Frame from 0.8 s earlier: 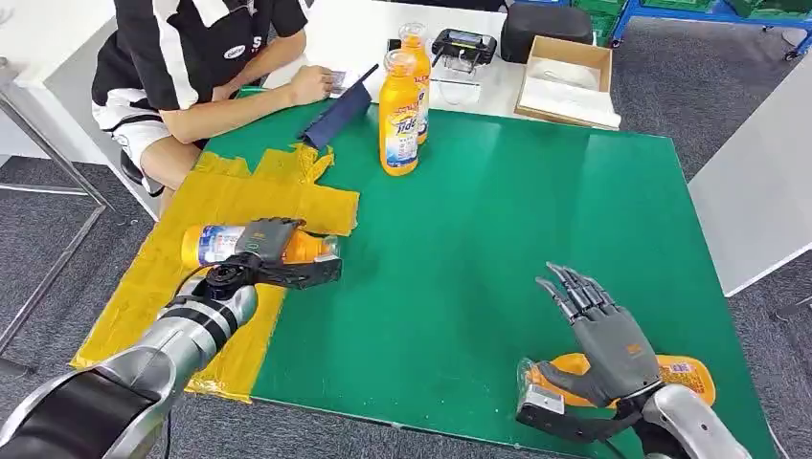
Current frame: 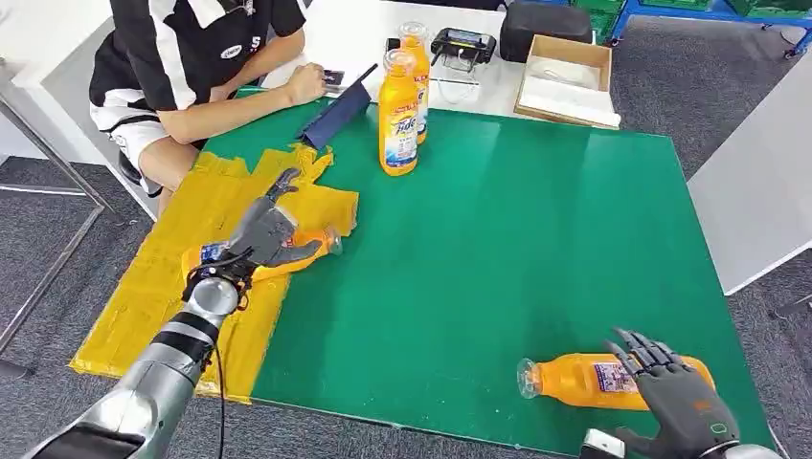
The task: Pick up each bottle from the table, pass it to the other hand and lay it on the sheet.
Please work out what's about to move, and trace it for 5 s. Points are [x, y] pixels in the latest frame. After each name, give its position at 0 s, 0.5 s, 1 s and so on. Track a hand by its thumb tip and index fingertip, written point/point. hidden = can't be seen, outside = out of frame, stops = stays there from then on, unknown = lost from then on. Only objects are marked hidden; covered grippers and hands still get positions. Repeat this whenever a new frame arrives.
orange detergent bottle: [258, 256] [258, 256] [258, 256] [258, 256] [258, 256] [258, 256] [258, 256] [258, 256] [258, 256] [258, 252] [262, 234]
orange detergent bottle: [619, 380] [619, 380] [619, 380] [616, 368] [607, 355] [633, 265] [628, 216] [601, 212] [516, 206] [424, 212] [413, 215]
left robot hand: [318, 243] [311, 251] [304, 258] [303, 263] [302, 266] [312, 271] [340, 277] [352, 281] [385, 286] [422, 290] [419, 283]
right robot hand: [613, 429]/[606, 344] [615, 417]/[617, 339] [617, 405]/[628, 335] [611, 392]/[622, 333] [607, 380]/[618, 330] [618, 301]/[665, 246] [587, 254]/[661, 223] [564, 251]/[632, 220] [491, 251]/[543, 215] [406, 256]/[450, 215] [403, 254]/[442, 204]
human hand on the left: [317, 68]/[325, 79] [322, 70]/[335, 74] [327, 71]/[345, 69] [328, 70]/[348, 66] [326, 71]/[347, 69] [326, 72]/[346, 74] [332, 69]/[355, 67] [328, 70]/[351, 71] [301, 84]/[324, 89] [260, 127]/[270, 146] [271, 184]/[270, 218]
human hand on the right: [221, 98]/[209, 110] outside outside outside outside outside outside outside [214, 122]/[203, 133] stops

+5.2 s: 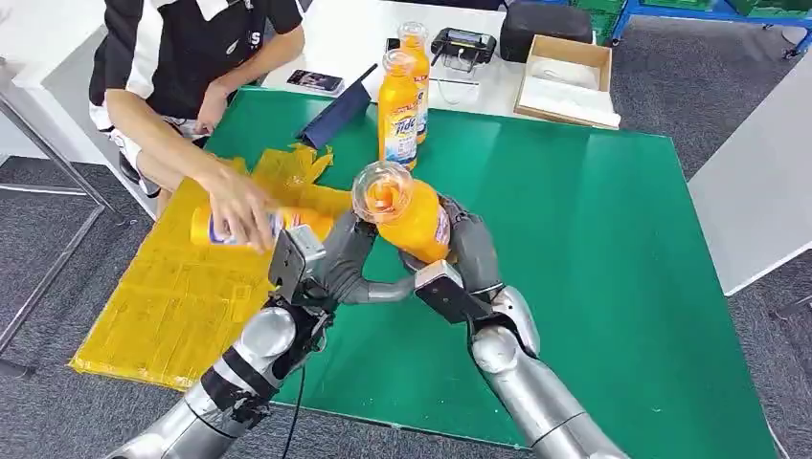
orange detergent bottle: [264, 227] [345, 109] [354, 113] stops
orange detergent bottle: [409, 216] [387, 226] [372, 222] [332, 210] [290, 209] [265, 217] [266, 233] stops
left robot hand: [417, 280] [421, 255] [411, 247] [375, 234] [331, 230] [307, 234] [307, 233] [297, 218] [292, 236] [299, 280] [303, 307]
right robot hand: [402, 254]/[439, 199] [400, 268]/[419, 208] [391, 272]/[415, 209] [423, 274]/[475, 192] [484, 267]/[564, 175] [530, 267]/[624, 173] [545, 273]/[635, 187] [550, 283]/[637, 199] [552, 302]/[636, 222] [552, 315]/[630, 243] [552, 323]/[627, 255]
human hand on the left: [275, 207]/[270, 247] [325, 104]/[364, 131] [323, 94]/[350, 114] [293, 65]/[299, 75] [293, 66]/[301, 76] [297, 69]/[308, 80] [301, 73]/[314, 82] [302, 73]/[313, 80] [304, 73]/[318, 80] stops
human hand on the right: [213, 119]/[204, 133] [218, 101]/[207, 119] [221, 99]/[208, 118] [220, 95]/[207, 113] stops

